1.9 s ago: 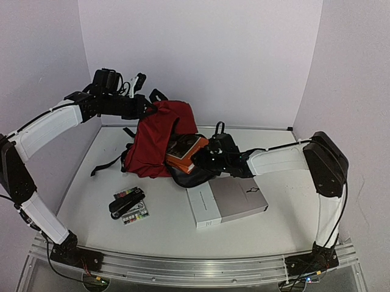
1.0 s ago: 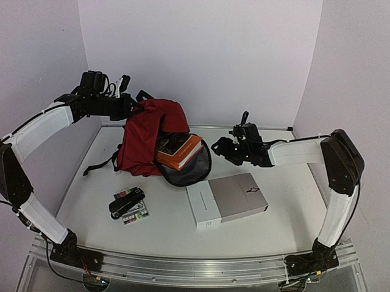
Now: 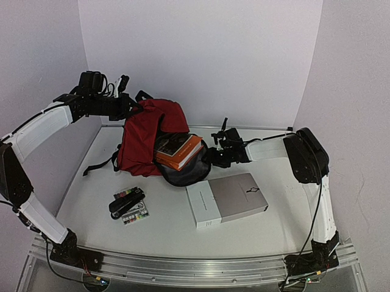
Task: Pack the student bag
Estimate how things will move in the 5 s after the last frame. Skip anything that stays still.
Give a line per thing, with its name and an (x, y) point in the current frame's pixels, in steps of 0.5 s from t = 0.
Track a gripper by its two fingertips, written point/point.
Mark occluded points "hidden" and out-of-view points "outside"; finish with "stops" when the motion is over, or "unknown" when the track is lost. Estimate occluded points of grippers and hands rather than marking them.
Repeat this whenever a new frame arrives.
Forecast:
red backpack: (159, 142) (159, 142) (159, 142) (159, 142) (152, 120) (160, 126) (171, 132) (169, 134) (161, 134) (169, 137) (169, 136)
orange book with dark cover: (178, 147) (178, 147) (178, 147) (176, 147) (163, 123) (161, 123) (169, 132) (168, 140) (160, 138) hidden hidden
plain orange book: (179, 154) (179, 154) (179, 154) (178, 154) (166, 126) (164, 125) (172, 134) (172, 141) (164, 139) hidden hidden
robot's left gripper: (141, 110)/(142, 109) (141, 110)/(142, 109) (141, 109)/(142, 109) (141, 109)/(142, 108) (120, 86)/(121, 86) (132, 93)/(133, 92) (147, 95)/(164, 96) (168, 101)/(183, 110) (176, 110)/(177, 110) (143, 87)/(167, 94) (131, 92)/(149, 95)
robot's right gripper: (204, 160)/(213, 162) (199, 160)/(207, 161) (203, 156)/(213, 156) (197, 162)/(200, 162) (192, 103)/(192, 103) (189, 88)/(189, 89) (191, 102)/(191, 103) (193, 98)/(194, 98) (188, 94)/(189, 95) (201, 114)/(201, 114) (205, 113)/(205, 113)

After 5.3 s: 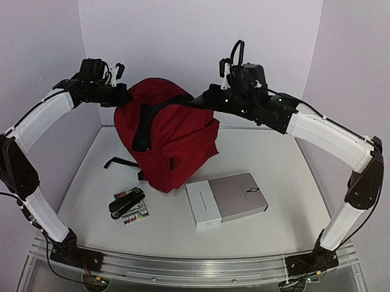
red backpack: (165, 133) (163, 141) (160, 145) (154, 137) (152, 133) (155, 133) (158, 130) (161, 132) (170, 138) (180, 146) (191, 160)
orange book with dark cover: hidden hidden hidden (146, 118) (148, 118) (153, 119) (159, 121) (164, 123) hidden hidden (201, 160)
plain orange book: hidden hidden hidden (148, 120) (151, 121) (156, 122) (161, 124) (166, 126) hidden hidden (204, 168)
robot's left gripper: (132, 99)/(133, 99) (127, 113)/(127, 113) (125, 116)/(126, 116) (115, 95)/(115, 94) (115, 94)/(116, 93) (123, 90)/(123, 90) (127, 88)/(127, 88) (133, 92)/(134, 90) (135, 105)/(141, 95) (140, 111)/(150, 108) (163, 128)/(178, 133)
robot's right gripper: (206, 94)/(206, 94) (178, 86)/(179, 86) (165, 98)/(165, 98) (191, 94)/(191, 94) (187, 103)/(188, 103) (174, 106)/(175, 106) (196, 108)/(197, 108) (192, 112)/(199, 114) (194, 123)/(212, 127) (200, 129)/(222, 134) (205, 127)/(229, 132)

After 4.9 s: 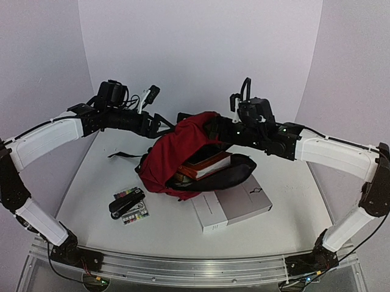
red backpack: (191, 158) (194, 168) (196, 177) (200, 175) (202, 168) (199, 158) stops
large grey and white book: (230, 201) (230, 201) (230, 201) (228, 201) (224, 200) (217, 197) (216, 197) (216, 197) (216, 199) (213, 204) (212, 205)
robot's left gripper: (160, 125)/(174, 129) (169, 138)/(183, 143) (134, 175)/(152, 168) (159, 204)/(174, 197) (177, 185)/(187, 177) (177, 190)/(191, 182) (178, 200)/(189, 196) (180, 201)/(182, 200) (180, 203)/(180, 202) (176, 199)/(176, 199) (175, 200)/(175, 200)
robot's right gripper: (204, 126)/(227, 131) (243, 134)/(264, 141) (257, 174)/(272, 182) (256, 194)/(267, 200) (249, 199)/(258, 205) (247, 197)/(255, 203) (244, 198)/(251, 203) (244, 198)/(251, 203) (244, 197)/(252, 203) (251, 169)/(266, 175) (204, 200)/(225, 187)

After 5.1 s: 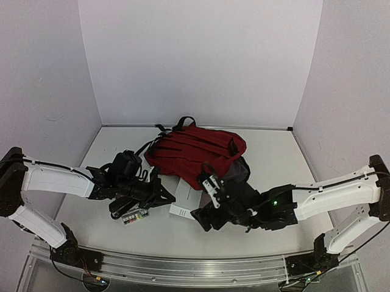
red backpack: (198, 156) (198, 156) (198, 156) (198, 157) (198, 159) (198, 160) (198, 160) (198, 161) (194, 157) (188, 155) (185, 159)
orange book with dark cover: hidden hidden hidden hidden hidden hidden hidden hidden (205, 154) (197, 158) (193, 161)
plain orange book: hidden hidden hidden hidden hidden hidden hidden hidden (209, 159) (204, 162) (205, 165)
large grey and white book: (212, 205) (211, 205) (210, 203) (210, 193) (223, 168) (253, 138) (268, 140) (267, 145) (261, 155) (246, 179) (228, 194)
robot's left gripper: (174, 200)/(174, 199) (174, 195)/(174, 195) (174, 193)/(174, 193) (147, 169)/(160, 157) (137, 157)/(154, 150) (192, 150)/(210, 160) (211, 157)/(228, 175) (215, 164)/(220, 170) (196, 129)/(197, 129) (185, 124)/(185, 124) (181, 126)/(182, 127)
robot's right gripper: (193, 212)/(214, 195) (187, 221)/(207, 201) (197, 212)/(207, 202) (198, 199)/(209, 190) (215, 157)/(225, 154) (266, 111)/(274, 113) (271, 125)/(278, 127) (274, 127)/(280, 130) (270, 132)/(275, 135) (256, 163)/(259, 166) (234, 170)/(236, 175)

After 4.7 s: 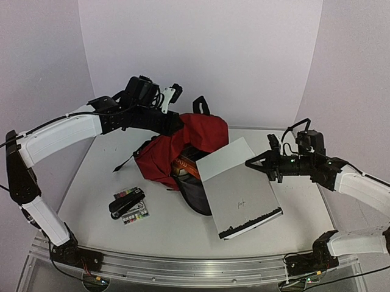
red backpack: (185, 158) (185, 159) (185, 163) (184, 168) (184, 170) (185, 171) (185, 172) (185, 170) (183, 167) stops
large grey and white book: (238, 187) (218, 200) (212, 193) (206, 187) (201, 182) (196, 178) (197, 177) stops
robot's left gripper: (182, 125)/(183, 126) (181, 125)/(182, 125) (178, 128)/(178, 128) (173, 129)/(174, 130) (176, 132)/(176, 132) (178, 134)/(179, 134) (180, 135)/(180, 135) (179, 136)/(179, 136) (182, 130)/(182, 130) (180, 118)/(180, 118) (178, 115)/(178, 115)
robot's right gripper: (247, 164)/(249, 168) (224, 175)/(227, 179) (213, 167)/(215, 172) (213, 162)/(215, 167) (212, 164)/(213, 169) (204, 162)/(205, 168) (202, 160)/(205, 169) (210, 157)/(215, 165) (210, 156)/(217, 163) stops

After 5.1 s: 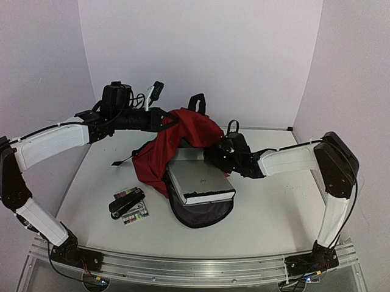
red backpack: (182, 165) (182, 167) (182, 167) (182, 167) (182, 168) (179, 165) (172, 163) (164, 160) (159, 160) stops
large grey and white book: (199, 175) (203, 174) (203, 174) (203, 174) (200, 173) (191, 167) (181, 162) (171, 157) (167, 156) (168, 156) hidden
black stapler: (127, 203) (127, 203) (127, 203) (127, 203) (127, 203) (126, 203) (125, 206) (123, 211) (121, 215) stops
paint tube set: (131, 206) (131, 206) (131, 206) (131, 206) (131, 206) (131, 207) (130, 209) (128, 213) (126, 216) stops
robot's left gripper: (177, 120)/(177, 120) (174, 125)/(174, 125) (173, 124)/(174, 124) (174, 125)/(174, 125) (175, 128)/(175, 128) (176, 131)/(177, 131) (177, 133)/(177, 133) (176, 134)/(177, 134) (174, 139)/(175, 139) (169, 141)/(181, 139) (129, 160)/(146, 155)
robot's right gripper: (206, 152)/(217, 160) (212, 146)/(229, 155) (236, 161)/(253, 173) (230, 186)/(242, 200) (213, 190)/(223, 201) (203, 176)/(212, 183) (197, 166)/(202, 170) (194, 154)/(200, 158) (183, 153)/(192, 158) (207, 170)/(220, 175) (195, 192)/(205, 192)

